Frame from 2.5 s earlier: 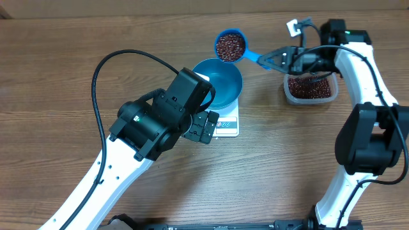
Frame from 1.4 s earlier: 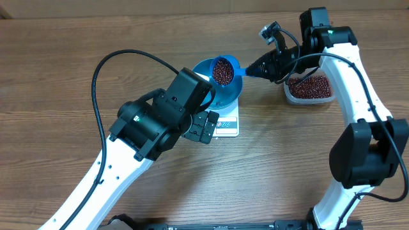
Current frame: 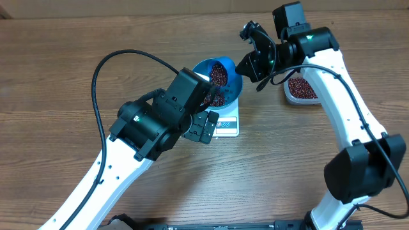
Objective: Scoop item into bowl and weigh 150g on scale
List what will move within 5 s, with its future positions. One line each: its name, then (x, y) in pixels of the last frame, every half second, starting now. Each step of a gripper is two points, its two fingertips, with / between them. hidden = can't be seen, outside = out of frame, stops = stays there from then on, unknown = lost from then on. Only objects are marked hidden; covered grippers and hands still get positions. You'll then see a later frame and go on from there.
blue measuring scoop: (224, 72) (227, 63) (228, 65) (228, 66) (228, 66) (228, 66) (225, 67) (221, 69) (220, 70) (230, 62) (309, 53)
robot's right gripper: (239, 69)/(239, 69) (244, 64)/(244, 64) (240, 68)/(240, 68) (240, 68)/(240, 68) (239, 69)/(239, 69) (239, 70)/(239, 70) (232, 74)/(232, 74) (234, 73)/(234, 73) (232, 75)/(233, 75) (232, 72)/(232, 72) (314, 60)/(314, 60)

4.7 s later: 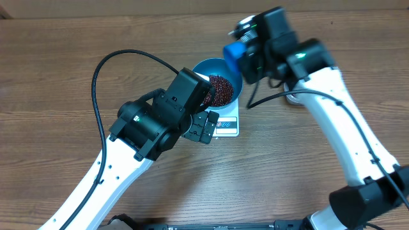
blue measuring scoop: (236, 56) (312, 62) (320, 83) (319, 86) (314, 87) (311, 87) (308, 87) (309, 86) stops
robot's right gripper: (246, 63)/(246, 63) (325, 71)/(325, 71) (325, 82)/(325, 82) (319, 80)/(319, 80) (315, 85)/(315, 85) (303, 88)/(303, 88) (301, 87)/(301, 87) (311, 85)/(311, 85) (316, 90)/(316, 90) (322, 93)/(322, 93) (322, 95)/(322, 95)

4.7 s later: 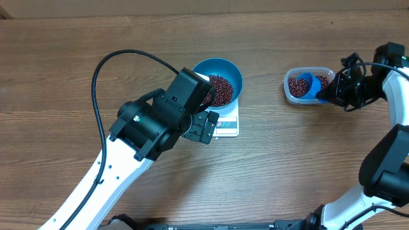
blue measuring scoop: (311, 87) (313, 86) (318, 82) (319, 74) (291, 65) (237, 58) (230, 66) (223, 66) (221, 61) (223, 63) (226, 65)
robot's right gripper: (318, 96)/(318, 96) (326, 94)/(326, 94) (333, 93)/(333, 93) (337, 89)/(337, 89) (302, 80)/(302, 80) (257, 66)/(257, 66) (245, 73)/(245, 73) (241, 71)/(242, 71) (241, 68)/(241, 68) (244, 72)/(244, 72) (245, 73)/(245, 73)

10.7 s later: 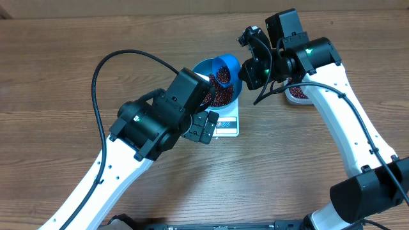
blue measuring scoop: (228, 70) (226, 70) (226, 70) (226, 71) (225, 72) (225, 72) (224, 72) (221, 77) (219, 75) stops
robot's right gripper: (242, 75)/(242, 75) (240, 76)/(240, 76) (239, 77)/(239, 77) (238, 81)/(238, 81) (239, 77)/(239, 77) (240, 77)/(240, 77) (237, 77)/(237, 77) (234, 82)/(234, 82) (232, 80)/(233, 80) stops

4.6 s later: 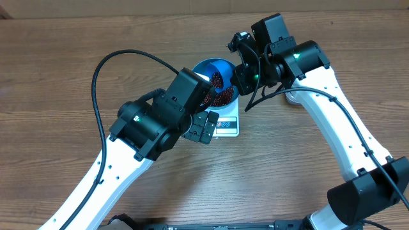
blue measuring scoop: (221, 75) (222, 73) (225, 74) (224, 73) (223, 77) (225, 77) (227, 76) (228, 75) (225, 75) (254, 61) (256, 59)
robot's right gripper: (235, 81)/(235, 80) (235, 78)/(235, 78) (237, 79)/(237, 79) (236, 81)/(236, 81) (237, 79)/(237, 79) (234, 82)/(234, 82) (237, 82)/(237, 82) (240, 80)/(240, 80) (238, 80)/(239, 80) (277, 64)/(277, 64) (263, 70)/(263, 70)

